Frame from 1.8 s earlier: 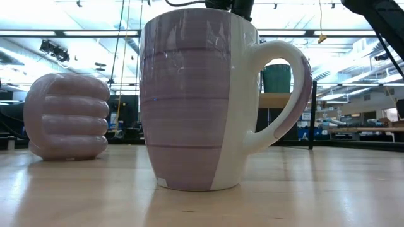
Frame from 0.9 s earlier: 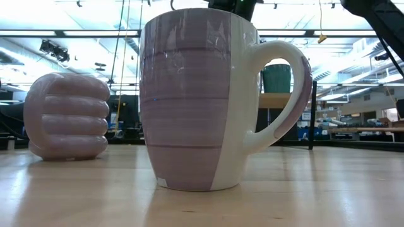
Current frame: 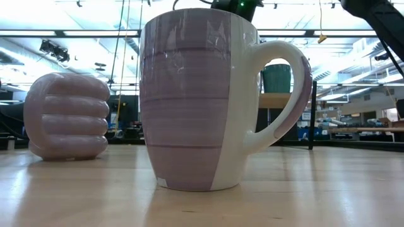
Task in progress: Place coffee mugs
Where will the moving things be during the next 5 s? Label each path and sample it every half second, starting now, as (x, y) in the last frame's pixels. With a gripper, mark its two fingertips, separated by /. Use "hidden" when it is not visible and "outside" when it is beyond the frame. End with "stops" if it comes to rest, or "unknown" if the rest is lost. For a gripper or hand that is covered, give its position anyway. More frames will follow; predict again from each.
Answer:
robot's right gripper: (229, 66)/(226, 64) (230, 67)/(228, 64) (229, 63)/(227, 61) (227, 62)/(226, 60) (220, 61)/(221, 61) (216, 42)/(218, 43) (213, 22)/(214, 27) outside/(206, 6) outside outside (184, 9)/(183, 25)

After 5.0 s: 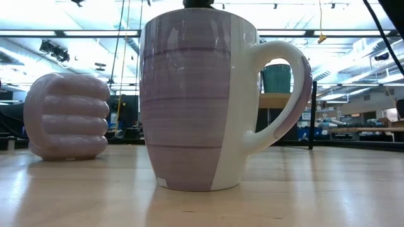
robot's right gripper: (184, 9)/(183, 25) (176, 41)/(174, 54) (174, 65)/(178, 76) (176, 78)/(182, 86) (176, 81)/(181, 88) (180, 82)/(183, 87) (189, 85)/(191, 87) (207, 84)/(209, 86) (219, 74)/(220, 76) (230, 52)/(232, 53) (234, 31)/(236, 33)

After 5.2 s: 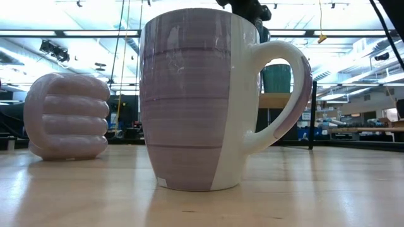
teal and brown glazed mug: (242, 53) (261, 54) (292, 63) (292, 69) (291, 70) stops
robot's right gripper: (235, 28)/(237, 30) (253, 30)/(254, 31) (283, 43)/(285, 44) (285, 52)/(286, 52) (285, 54)/(286, 55) (283, 54)/(285, 55) (280, 54)/(282, 55) (281, 49)/(283, 50) (270, 33)/(272, 36) (243, 12)/(245, 16) outside

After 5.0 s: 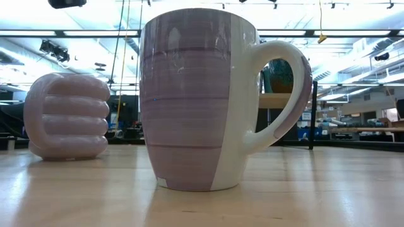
pink ribbed mug: (66, 117) (66, 117) (66, 117) (66, 117) (66, 117) (66, 117) (65, 117) (71, 116) (90, 90) hidden hidden
robot's left gripper: outside outside (75, 53)/(77, 41) (94, 65)/(102, 59) (86, 66)/(95, 62) (87, 81)/(94, 78) (81, 101)/(86, 99) (90, 103)/(92, 102) (104, 78)/(105, 76) (171, 41)/(173, 38) (204, 32)/(206, 30)

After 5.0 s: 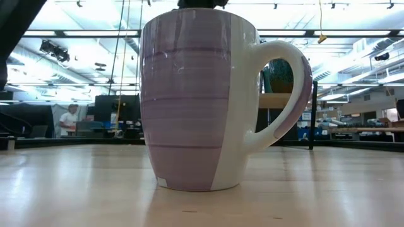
robot's left gripper: (204, 32)/(206, 30) (206, 54)/(208, 52) (219, 93)/(221, 91) (226, 102)/(228, 101) (226, 102)/(228, 101) (217, 111)/(218, 110) (217, 113)/(222, 110) (213, 77)/(219, 71) (200, 24)/(203, 17) outside outside

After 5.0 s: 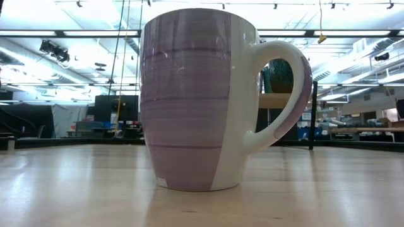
robot's right gripper: outside outside outside (193, 16)/(199, 31) (204, 44)/(204, 52) (212, 70)/(209, 76) (210, 90)/(207, 94) (215, 111)/(213, 112) (218, 112)/(216, 113) (219, 88)/(217, 89) (224, 56)/(222, 57)

